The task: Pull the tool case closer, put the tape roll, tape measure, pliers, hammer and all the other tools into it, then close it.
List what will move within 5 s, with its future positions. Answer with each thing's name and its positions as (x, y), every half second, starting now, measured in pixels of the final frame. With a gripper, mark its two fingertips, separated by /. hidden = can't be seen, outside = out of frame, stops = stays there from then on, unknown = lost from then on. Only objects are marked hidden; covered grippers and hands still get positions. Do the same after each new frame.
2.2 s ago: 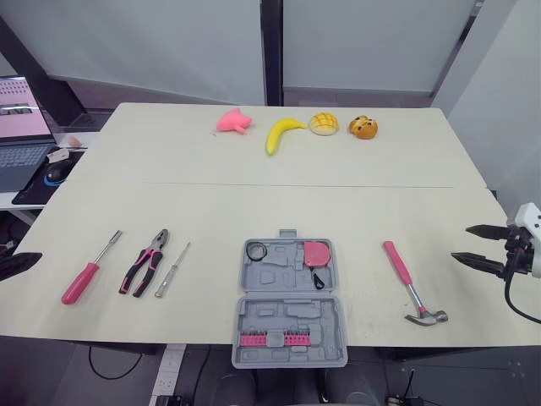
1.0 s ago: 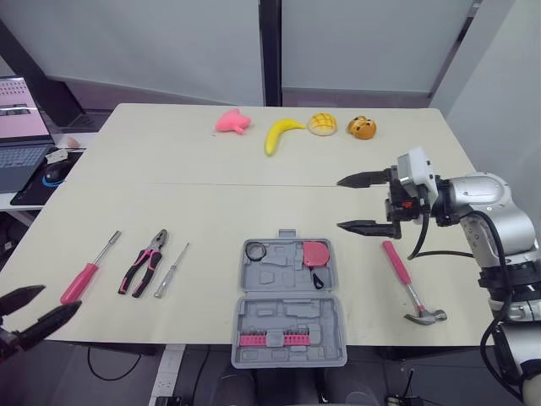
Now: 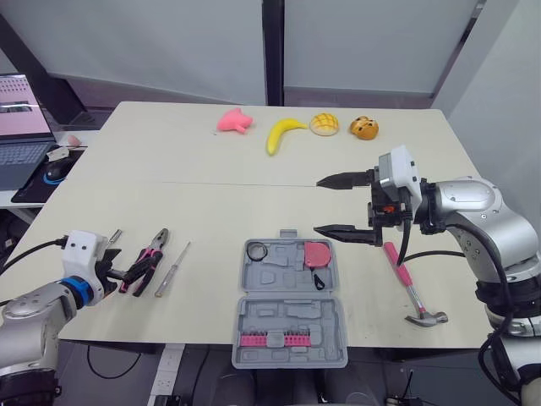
pink and black pliers: (146, 262) (146, 262) (146, 262) (145, 262) (158, 254) (192, 246) (259, 254) (276, 255) (278, 255) (279, 256) (280, 260)
left gripper: (122, 249)/(156, 257) (134, 252)/(164, 260) (141, 252)/(171, 260) (144, 252)/(167, 257) (163, 243)/(175, 254) (201, 232)/(206, 254) (267, 241)/(270, 264) (283, 243)/(286, 265) (285, 243)/(287, 265) (280, 241)/(281, 268) (249, 233)/(252, 275)
right gripper: (316, 184)/(314, 228) (320, 182)/(314, 226) (320, 183)/(315, 227) (321, 185)/(316, 229) (325, 193)/(321, 236) (328, 206)/(324, 249) (314, 225)/(311, 267) (292, 234)/(292, 272) (287, 242)/(287, 264) (288, 248)/(290, 260) (297, 253)/(299, 265)

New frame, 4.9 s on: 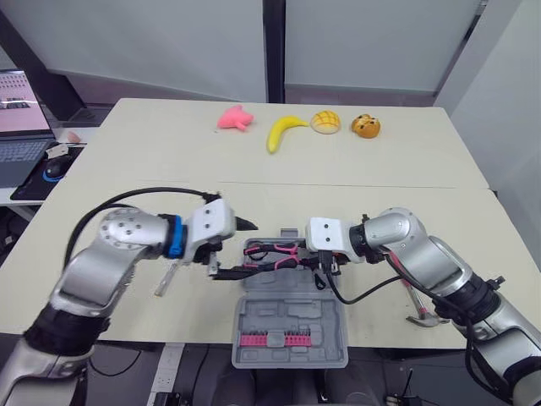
pink and black pliers: (280, 257) (283, 270) (283, 273) stops
left gripper: (259, 228)/(261, 271) (212, 250)/(214, 293) (214, 250)/(215, 293) (216, 250)/(216, 295) (222, 246)/(222, 291) (225, 244)/(225, 290) (225, 243)/(226, 288) (225, 245)/(227, 290) (201, 242)/(208, 280) (119, 230)/(136, 257) (27, 241)/(57, 258)
right gripper: (297, 250)/(298, 262) (298, 266)/(299, 274) (296, 269)/(296, 278) (293, 271)/(294, 280) (286, 257)/(285, 283) (279, 255)/(278, 265) (281, 264)/(281, 267) (281, 266)/(281, 269) (321, 238)/(320, 251) (396, 206)/(390, 243) (453, 218)/(440, 246)

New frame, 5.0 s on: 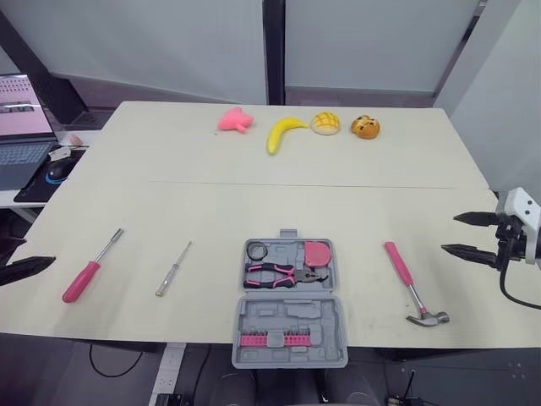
pink and black pliers: (280, 275) (280, 275) (280, 275) (280, 275) (280, 275) (280, 275) (281, 274) (284, 269) (283, 255) (285, 248) (286, 245)
grey tool case: (290, 304) (290, 304) (290, 304) (290, 304) (290, 304) (290, 304) (290, 303) (292, 296) (290, 281) (292, 273) (293, 268)
black tape roll: (257, 251) (257, 251) (257, 251) (257, 251) (257, 251) (257, 251) (258, 250) (262, 244) (264, 231) (266, 225) (266, 222)
pink tape measure: (317, 255) (317, 255) (317, 255) (317, 255) (317, 255) (317, 255) (318, 254) (321, 250) (320, 238) (321, 233) (321, 229)
left gripper: (27, 241)/(57, 258) (32, 241)/(61, 261) (107, 244)/(119, 266) (167, 274)/(167, 277) (215, 299)/(216, 302) (235, 297)/(235, 299) (245, 292)/(245, 295) (252, 282)/(252, 285) (253, 266)/(253, 269) (255, 258)/(255, 261) (256, 255)/(256, 258)
right gripper: (453, 218)/(440, 246) (449, 212)/(437, 242) (406, 234)/(404, 261) (380, 264)/(380, 266) (354, 286)/(354, 288) (343, 292)/(343, 295) (335, 290)/(335, 292) (333, 286)/(333, 288) (330, 272)/(330, 275) (330, 265)/(330, 267) (330, 261)/(330, 263)

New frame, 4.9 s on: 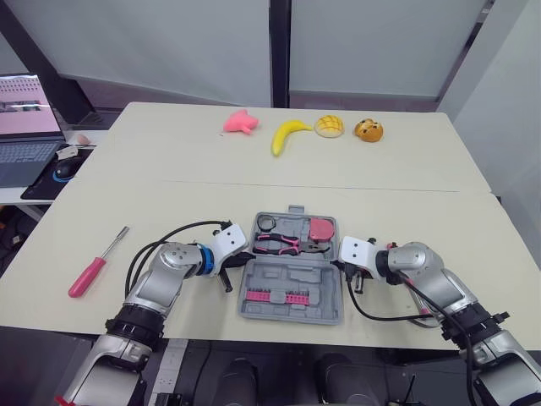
left gripper: (256, 255)/(256, 258) (257, 253)/(257, 256) (257, 252)/(257, 255) (257, 252)/(257, 255) (248, 250)/(250, 254) (205, 237)/(213, 249) (162, 224)/(177, 244) (116, 219)/(137, 243) (67, 228)/(93, 246) (33, 243)/(63, 258) (66, 272)/(95, 289)
right gripper: (330, 261)/(330, 264) (330, 258)/(330, 261) (330, 256)/(330, 259) (330, 256)/(330, 259) (335, 254)/(335, 258) (359, 238)/(357, 249) (384, 223)/(380, 240) (408, 217)/(402, 240) (434, 228)/(426, 253) (438, 232)/(430, 261) (369, 214)/(365, 251)

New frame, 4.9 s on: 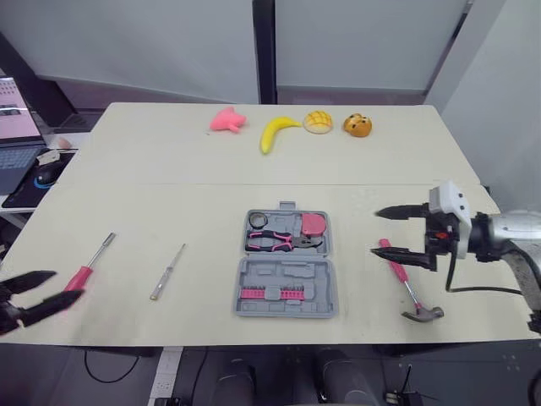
clear tester screwdriver: (172, 271) (172, 271) (172, 271) (172, 271) (172, 271) (191, 265) (214, 259) (238, 252) (260, 257) (282, 262) (289, 262)
left gripper: (57, 272)/(85, 290) (101, 270)/(132, 284) (145, 267)/(179, 277) (164, 264)/(197, 269) (171, 262)/(197, 267) (194, 257)/(212, 263) (220, 252)/(230, 259) (247, 247)/(249, 255) (268, 254)/(269, 260) (289, 260)/(289, 265) (295, 261)/(295, 265)
right gripper: (374, 214)/(370, 250) (345, 212)/(343, 252) (316, 211)/(316, 255) (321, 209)/(319, 253) (323, 208)/(321, 251) (327, 212)/(325, 256) (331, 218)/(329, 262) (335, 223)/(334, 269) (341, 230)/(339, 274) (347, 237)/(344, 280) (349, 240)/(346, 282)

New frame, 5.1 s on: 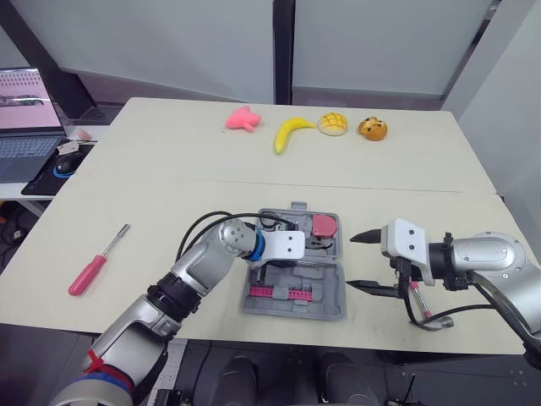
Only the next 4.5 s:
left gripper: (296, 261)/(296, 265) (298, 262)/(298, 267) (296, 256)/(296, 272) (290, 253)/(290, 274) (286, 253)/(286, 274) (290, 255)/(290, 272) (292, 257)/(292, 267) (293, 259)/(293, 262) stops

